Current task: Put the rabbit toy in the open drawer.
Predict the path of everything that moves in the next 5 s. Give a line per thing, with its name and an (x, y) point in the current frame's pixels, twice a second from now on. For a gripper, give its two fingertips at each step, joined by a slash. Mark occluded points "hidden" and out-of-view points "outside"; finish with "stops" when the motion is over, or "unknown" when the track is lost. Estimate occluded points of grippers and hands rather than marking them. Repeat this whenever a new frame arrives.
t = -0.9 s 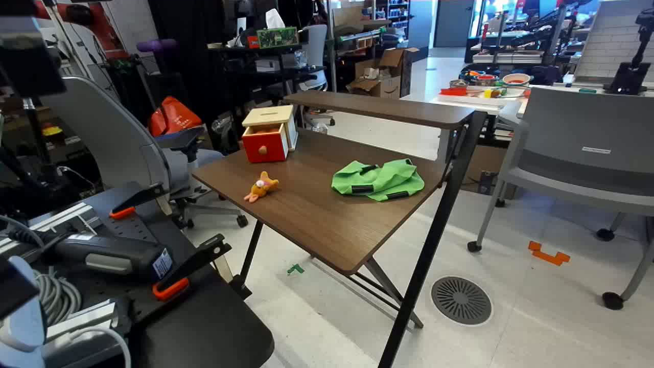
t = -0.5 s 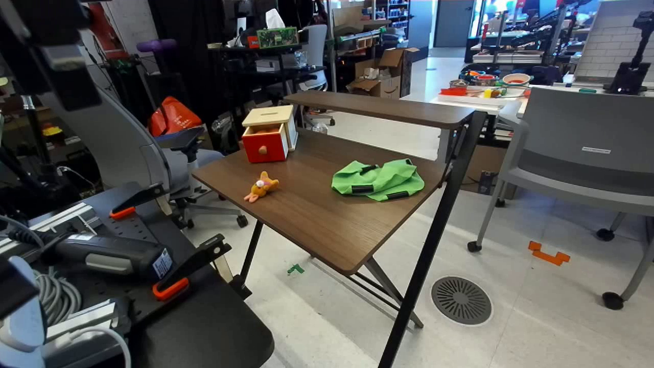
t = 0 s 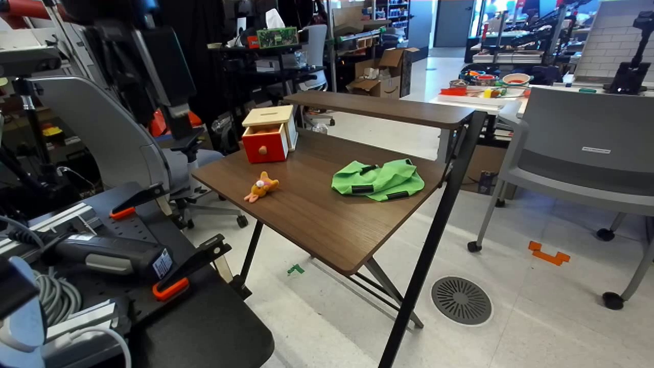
orange plush rabbit toy: (263, 187) (263, 187) (263, 187) (261, 187) (260, 185) (256, 170) (261, 132) (261, 120) (262, 126) (261, 131) (262, 132)
gripper: (183, 135)/(147, 121) (234, 158)/(203, 149) (267, 176)/(240, 167) (278, 187)/(256, 180) (272, 186)/(265, 183) (264, 168)/(261, 166) (268, 128)/(265, 127) (267, 113)/(264, 112) (267, 123)/(264, 121) (270, 130)/(265, 127) (277, 133)/(259, 123)

